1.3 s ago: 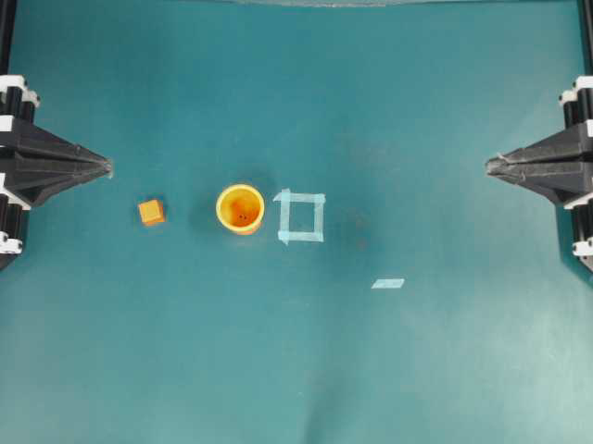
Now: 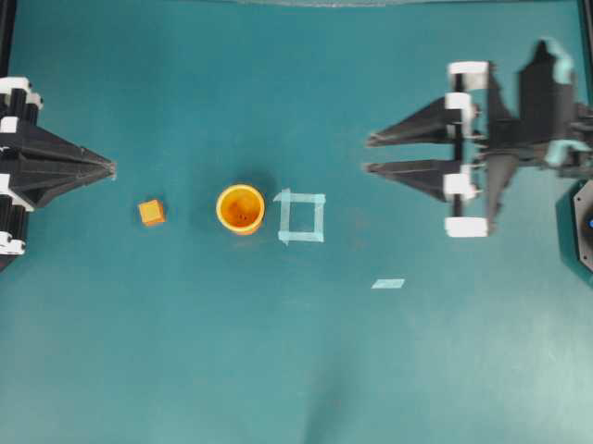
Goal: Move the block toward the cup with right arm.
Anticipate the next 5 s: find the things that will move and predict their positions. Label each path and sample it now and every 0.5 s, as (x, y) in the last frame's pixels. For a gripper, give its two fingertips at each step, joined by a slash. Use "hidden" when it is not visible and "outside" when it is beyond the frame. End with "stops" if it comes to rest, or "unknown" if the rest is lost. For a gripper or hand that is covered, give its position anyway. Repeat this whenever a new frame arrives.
right gripper: (366, 142)/(363, 167) (278, 139)/(272, 187) (210, 148)/(202, 193) (170, 159)/(161, 203) (151, 173)/(144, 214) (145, 185)/(139, 224) (140, 193)/(134, 231) (138, 190)/(132, 227) (146, 183)/(140, 219) (146, 189)/(141, 224) (143, 194)/(138, 228)

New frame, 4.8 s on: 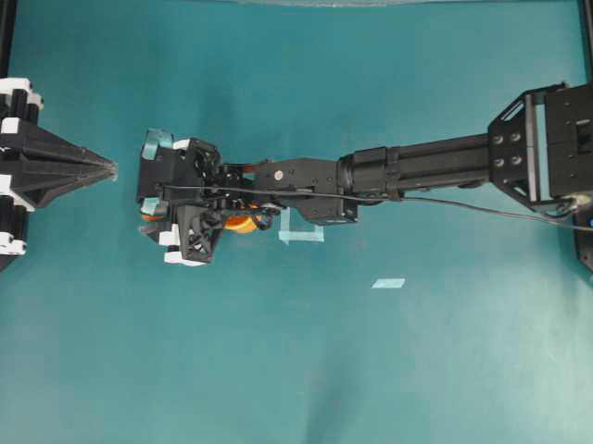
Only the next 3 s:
small orange block: (154, 209) (154, 209) (152, 210) (156, 207) (164, 203) (185, 196) (221, 187)
right gripper: (144, 194)/(138, 228) (143, 193)/(138, 227) (143, 197)/(139, 224) (148, 195)/(145, 220) (156, 191)/(153, 216) (179, 183)/(174, 208) (218, 173)/(208, 198)

